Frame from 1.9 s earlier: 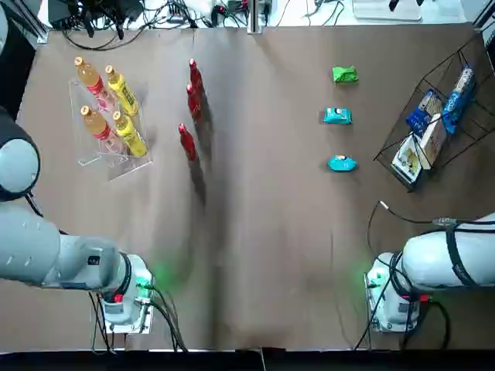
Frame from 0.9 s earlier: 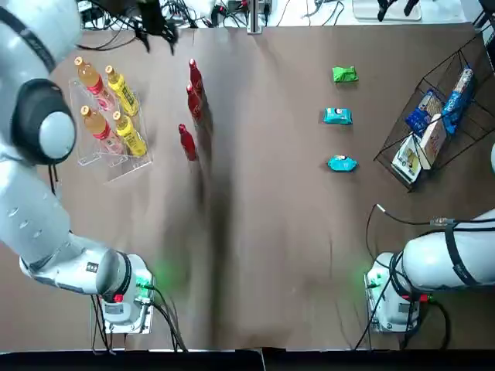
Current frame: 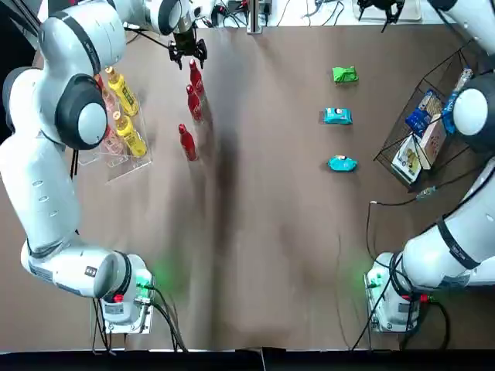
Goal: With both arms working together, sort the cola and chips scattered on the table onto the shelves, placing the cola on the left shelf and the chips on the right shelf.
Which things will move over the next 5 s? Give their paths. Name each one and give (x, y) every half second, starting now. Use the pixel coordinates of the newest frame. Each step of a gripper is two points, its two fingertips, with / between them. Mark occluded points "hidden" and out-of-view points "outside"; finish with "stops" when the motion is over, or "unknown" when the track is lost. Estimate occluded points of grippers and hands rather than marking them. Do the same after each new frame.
red cola bottle: (196, 78) (196, 78) (196, 78) (196, 78) (196, 78) (169, 67) (125, 62) (95, 65) (75, 75) (70, 96) (72, 109)
green chip bag: (345, 74) (345, 74) (345, 74) (345, 74) (345, 74) (346, 77) (353, 54) (413, 33) (449, 20) hidden hidden
left gripper: (181, 70)/(203, 68) (183, 69)/(198, 67) (185, 69)/(197, 67) (186, 70)/(196, 67) (187, 70)/(194, 67) (160, 53)/(167, 50) (111, 41)/(121, 39) (76, 42)/(85, 39) (54, 53)/(62, 49) (51, 77)/(61, 74) (54, 91)/(63, 87)
right gripper: (359, 20)/(382, 32) (347, 35)/(361, 52) (345, 48)/(357, 64) (345, 61)/(355, 76) (345, 66)/(353, 80) (348, 72)/(352, 77) (355, 49)/(360, 53) (414, 24)/(421, 28) (450, 9)/(457, 12) outside outside

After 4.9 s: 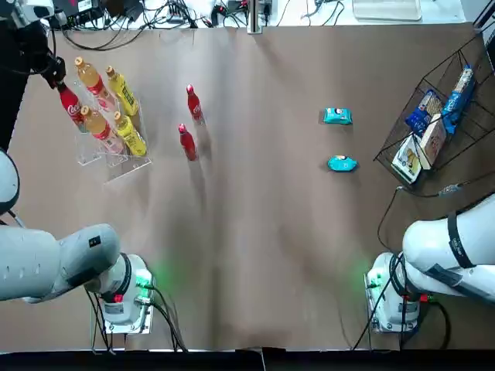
red cola bottle: (71, 106) (74, 118) (74, 127) stops
teal chip bag: (337, 116) (337, 116) (337, 116) (337, 116) (337, 116) (337, 116) (337, 116) (337, 116) (338, 117) (339, 110) (386, 64)
left gripper: (54, 88)/(63, 84) (55, 100)/(64, 96) (54, 102)/(69, 104) (76, 91)/(95, 96) (112, 72)/(135, 78) (149, 72)/(173, 76) (172, 78)/(194, 81) (181, 81)/(202, 82) (184, 83)/(199, 85) (187, 91)/(199, 92) (187, 94)/(198, 94)
right gripper: outside outside (443, 17)/(459, 17) (415, 36)/(429, 38) (367, 68)/(380, 74) (341, 89)/(351, 98) (335, 101)/(344, 110) (336, 111)/(344, 118) (336, 114)/(341, 119) (338, 104)/(342, 108) (384, 56)/(389, 60)

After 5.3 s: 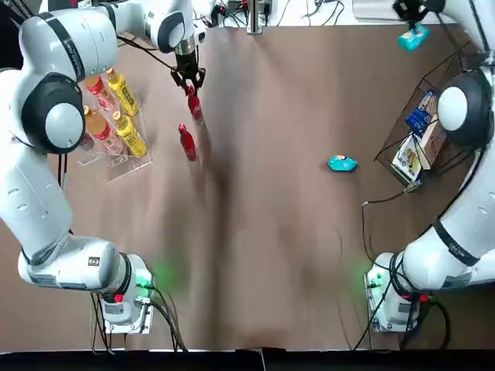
red cola bottle: (194, 104) (193, 100) (172, 73) (125, 69) (95, 75) (80, 83) (71, 94) (68, 104) (70, 108) stops
teal chip bag: (413, 38) (471, 21) (490, 39) (488, 70) (484, 76) (483, 76) hidden hidden hidden hidden hidden
left gripper: (187, 95)/(196, 95) (187, 92)/(194, 91) (166, 60)/(174, 59) (113, 50)/(124, 49) (82, 55)/(92, 55) (64, 60)/(75, 65) (56, 74)/(67, 79) (51, 83)/(64, 90) (54, 88)/(67, 94) (52, 90)/(69, 95) (59, 64)/(84, 76)
right gripper: (411, 29)/(415, 32) (468, 12)/(474, 15) (481, 28)/(490, 31) (485, 55)/(493, 55) (474, 47)/(489, 56) (427, 56)/(442, 53) (378, 87)/(393, 88) (360, 108)/(373, 113) (347, 138)/(357, 145) (339, 156)/(346, 162) (339, 160)/(342, 165)

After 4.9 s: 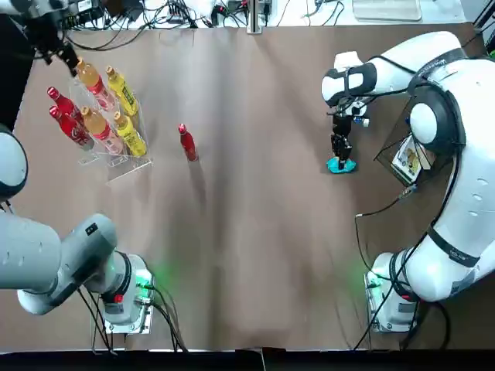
teal chip bag: (341, 165) (345, 140) (377, 77) (414, 79) (451, 80) (481, 82) (480, 84) (478, 87) (476, 94) (472, 103) (470, 107)
left gripper: (49, 63)/(74, 76) (124, 73)/(148, 77) (159, 119)/(182, 123) (165, 127)/(184, 130) (170, 135)/(186, 136) (175, 141)/(188, 141) (175, 141)/(188, 140) (176, 140)/(187, 139) (178, 140)/(185, 140) stops
right gripper: (339, 163)/(342, 169) (342, 138)/(346, 143) (375, 75)/(379, 80) (412, 73)/(417, 77) (450, 71)/(455, 74) (479, 70)/(486, 72) (477, 73)/(485, 74) (475, 75)/(484, 77) (471, 68)/(487, 70) (471, 54)/(488, 58) (446, 29)/(463, 32)

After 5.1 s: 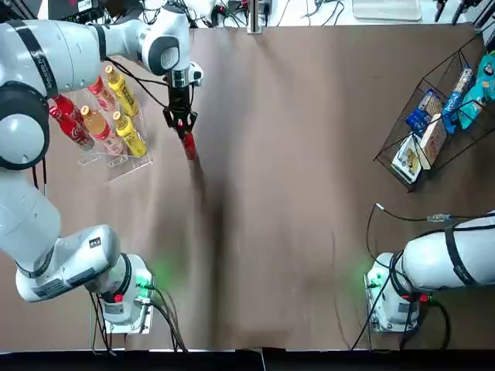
red cola bottle: (187, 141) (187, 141) (187, 142) (187, 142) (187, 142) (187, 142) (187, 142) (186, 140) (182, 132) (159, 98) (128, 75)
left gripper: (182, 139)/(188, 137) (182, 141)/(188, 139) (180, 145)/(187, 142) (178, 145)/(186, 144) (176, 144)/(186, 145) (176, 141)/(187, 142) (178, 138)/(188, 136) (178, 135)/(186, 133) (174, 126)/(183, 123) (149, 89)/(159, 88) (116, 64)/(125, 62)
right gripper: (436, 22)/(453, 24) (422, 24)/(437, 25) (411, 20)/(441, 19) (408, 17)/(438, 16) (407, 27)/(436, 26) (408, 34)/(437, 32) stops

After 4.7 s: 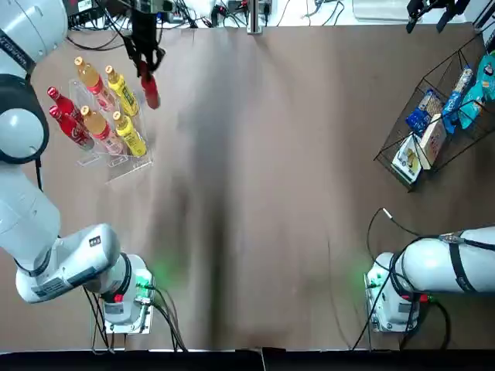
red cola bottle: (148, 85) (118, 71) (97, 65) (80, 58) (64, 52) (54, 52) (58, 58) (62, 65) (66, 75) (68, 82) (68, 87)
left gripper: (139, 77)/(150, 75) (104, 58)/(113, 55) (83, 51)/(90, 50) (65, 45)/(71, 44) (48, 40)/(55, 37) (37, 39)/(44, 36) (42, 46)/(48, 43) (47, 54)/(53, 51) (51, 64)/(56, 61) (52, 71)/(57, 68) (52, 75)/(56, 69)
right gripper: (409, 32)/(439, 32) (408, 32)/(438, 31) (411, 32)/(441, 31) (418, 32)/(449, 33) (425, 32)/(456, 34) (427, 32)/(458, 34) (426, 32)/(458, 34) (426, 32)/(458, 34) (426, 33)/(457, 35) (427, 31)/(458, 33) (429, 27)/(461, 29)

